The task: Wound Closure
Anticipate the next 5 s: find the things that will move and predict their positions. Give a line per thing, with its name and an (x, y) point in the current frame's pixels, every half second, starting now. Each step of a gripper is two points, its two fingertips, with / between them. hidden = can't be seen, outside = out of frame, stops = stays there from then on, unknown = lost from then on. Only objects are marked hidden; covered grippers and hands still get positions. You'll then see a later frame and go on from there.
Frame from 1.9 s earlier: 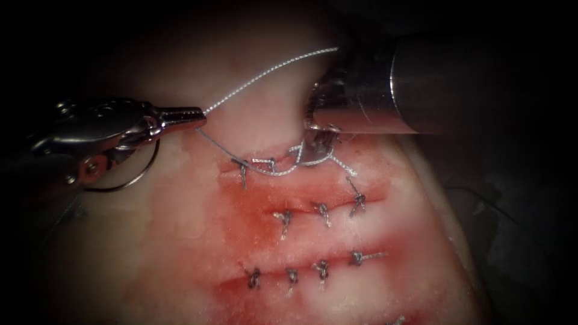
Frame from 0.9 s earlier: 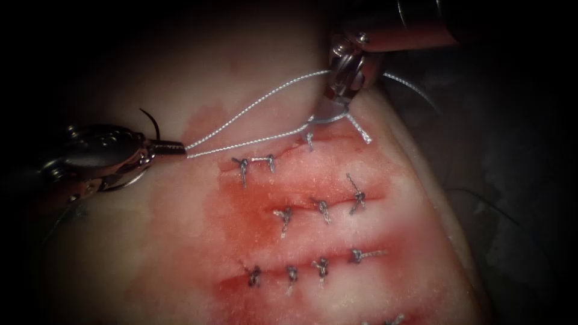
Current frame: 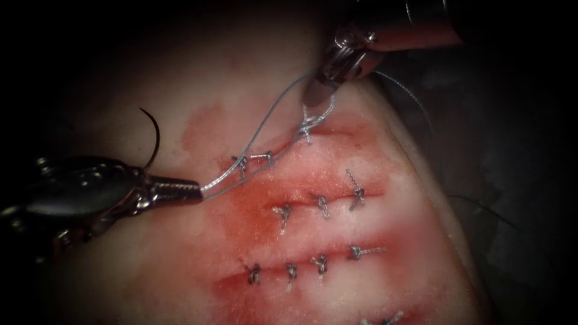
braided suture thread: (253, 137) (289, 167) (325, 186) (331, 191) (329, 197) (329, 200) (372, 177) (312, 115) (305, 92) (302, 89) (296, 88)
short thread tail: (327, 97) (316, 93) (320, 94) (322, 93) (327, 99) (330, 105) (318, 90) (297, 88) stops
left gripper: (200, 188)/(201, 196) (256, 249)/(257, 258) (310, 317)/(310, 323) outside outside outside (369, 311)/(371, 320) (320, 105)/(321, 112) (312, 40)/(312, 46) (303, 61)/(304, 67) (291, 91)/(292, 97)
right gripper: (306, 104)/(313, 106) (299, 98)/(305, 100) (303, 94)/(308, 97) (305, 93)/(310, 96) (307, 101)/(312, 104) (311, 106)/(316, 108) (315, 114)/(336, 88) (341, 111)/(355, 89) (285, 131)/(291, 121) (259, 139)/(262, 131) (246, 143)/(248, 135)

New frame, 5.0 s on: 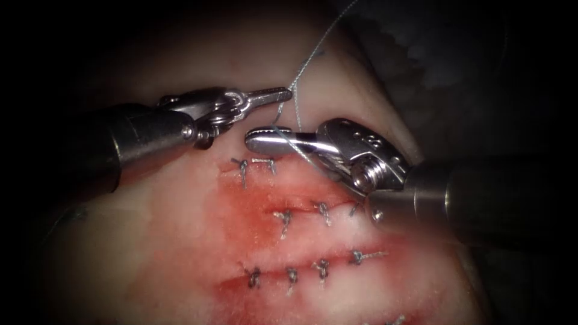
braided suture thread: (296, 88) (305, 81) (301, 83) (298, 84) (293, 85) (285, 85) (281, 85) (292, 82) (295, 82) (295, 86) (295, 98)
short thread tail: (295, 88) (298, 88) (298, 83) (298, 77) (298, 78) (301, 109) (305, 141) (317, 169) (322, 182) (322, 193) (321, 203)
left gripper: (291, 91)/(292, 97) (285, 108)/(285, 115) (282, 109)/(283, 115) (279, 109)/(280, 115) (274, 99)/(275, 105) (263, 46)/(264, 52) (255, 5)/(256, 9) outside outside (272, 1)/(273, 4) outside
right gripper: (246, 143)/(248, 135) (270, 88)/(274, 84) (266, 78)/(282, 72) (261, 67)/(290, 60) (259, 67)/(295, 59) (270, 107)/(288, 101) (281, 147)/(286, 142) (295, 175)/(299, 170) (299, 188)/(303, 183) (299, 201)/(304, 196) (297, 236)/(316, 205)

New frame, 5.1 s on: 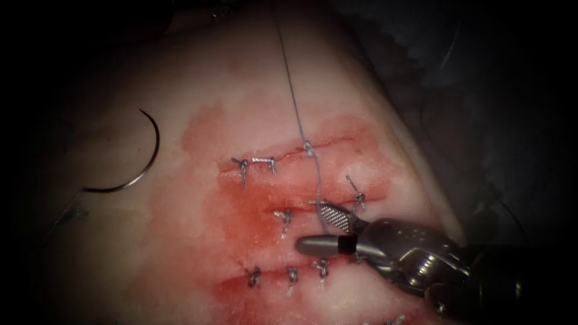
braided suture thread: (294, 101) (267, 104) (279, 107) (306, 88) (316, 79) (310, 88) (311, 88) (310, 87) (308, 87) (308, 87) (325, 64)
right gripper: (296, 245)/(319, 207) (377, 164)/(397, 129) (317, 153)/(347, 123) (285, 130)/(319, 101) (266, 107)/(300, 80) (278, 138)/(312, 108) (295, 132)/(331, 110) (264, 118)/(301, 97) (252, 105)/(290, 86) (247, 104)/(284, 85) (254, 99)/(272, 90)

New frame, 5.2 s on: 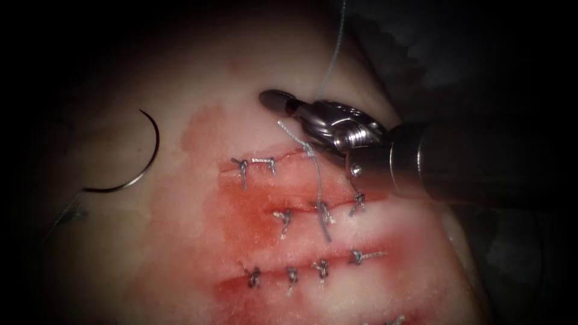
braided suture thread: (336, 50) (248, 47) (239, 27) (230, 7) (226, 34) (226, 9) (217, 15) stops
left gripper: outside outside outside outside outside outside outside (287, 193)/(258, 265) (340, 183)/(322, 234) (336, 198)/(315, 246) (341, 222)/(324, 251)
right gripper: (259, 96)/(266, 92) (319, 123)/(352, 102) (336, 121)/(369, 101) (353, 120)/(386, 100) (340, 127)/(372, 107) (339, 133)/(372, 111) (337, 135)/(369, 114) (336, 135)/(368, 115) (332, 136)/(366, 116) stops

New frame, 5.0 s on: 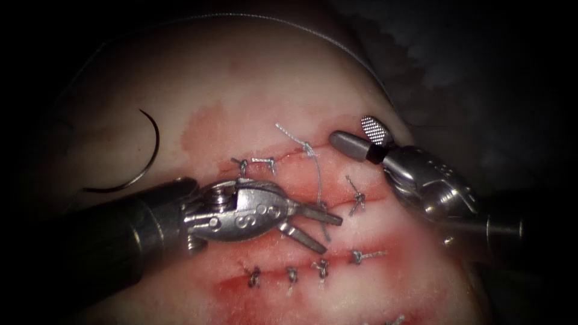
short thread tail: (322, 209) (322, 208) (322, 209) (316, 200) (316, 171) (311, 130) (311, 100) (315, 94) stops
left gripper: (341, 222)/(324, 251) (331, 221)/(327, 229) (341, 215)/(315, 262) (343, 219)/(338, 227) (344, 171)/(342, 180) (335, 114)/(335, 123) (333, 75)/(333, 83) (338, 67)/(338, 77) stops
right gripper: (330, 137)/(363, 117) (329, 137)/(363, 117) (329, 138)/(363, 119) (327, 137)/(361, 118) (329, 138)/(362, 118) (335, 140)/(367, 119) (325, 142)/(358, 118) (296, 137)/(331, 112) (275, 121)/(310, 98) (259, 118)/(294, 96) (252, 120)/(285, 99)

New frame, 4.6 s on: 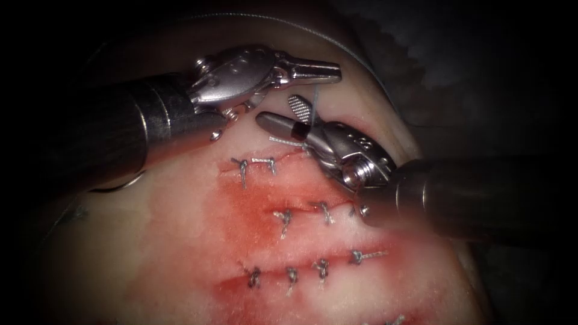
short thread tail: (315, 95) (314, 95) (297, 81) (274, 59) (157, 172) (101, 244) (110, 240) stops
left gripper: (340, 69)/(340, 79) (340, 69)/(340, 79) (325, 56)/(326, 65) (301, 34)/(302, 42) (187, 141)/(185, 151) (140, 227)/(136, 235) (139, 163)/(133, 199) (142, 133)/(137, 149) (147, 160)/(144, 166) (150, 153)/(148, 157) (153, 148)/(150, 153)
right gripper: (256, 118)/(291, 97) (251, 121)/(284, 100) (266, 113)/(286, 98) (285, 105)/(316, 83) (368, 98)/(394, 78) (348, 106)/(377, 85) (340, 110)/(370, 88) (333, 113)/(363, 91) (327, 116)/(357, 94) (323, 119)/(354, 96) (321, 121)/(352, 97)

